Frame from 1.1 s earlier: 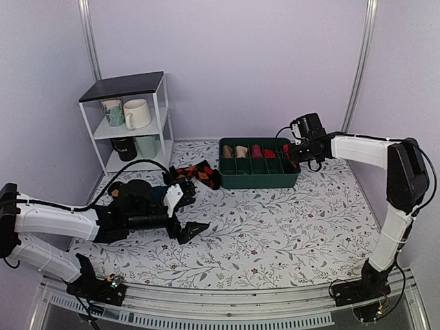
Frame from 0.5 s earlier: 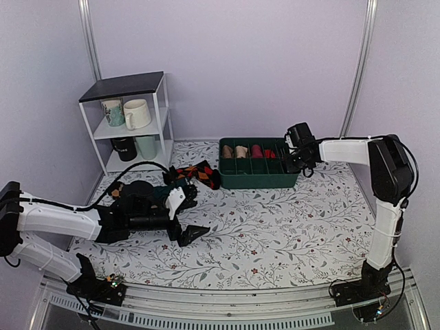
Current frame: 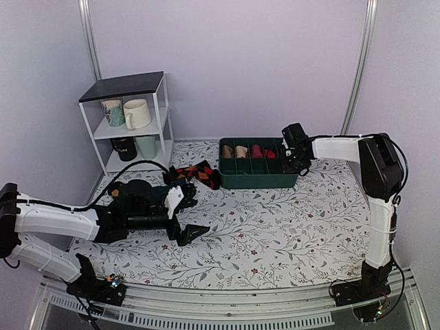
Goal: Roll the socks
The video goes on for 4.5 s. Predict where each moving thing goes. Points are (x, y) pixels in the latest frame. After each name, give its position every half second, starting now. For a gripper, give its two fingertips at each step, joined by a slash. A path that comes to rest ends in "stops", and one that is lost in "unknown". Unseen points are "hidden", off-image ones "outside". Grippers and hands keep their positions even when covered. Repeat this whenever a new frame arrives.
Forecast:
robot's right gripper: (288, 167)/(290, 167) (283, 168)/(290, 167) (281, 165)/(291, 164) (280, 158)/(293, 158) (279, 150)/(289, 150) (284, 152)/(286, 152) (285, 169)/(287, 169) (285, 164)/(288, 164) (287, 143)/(290, 143) (282, 158)/(301, 159)

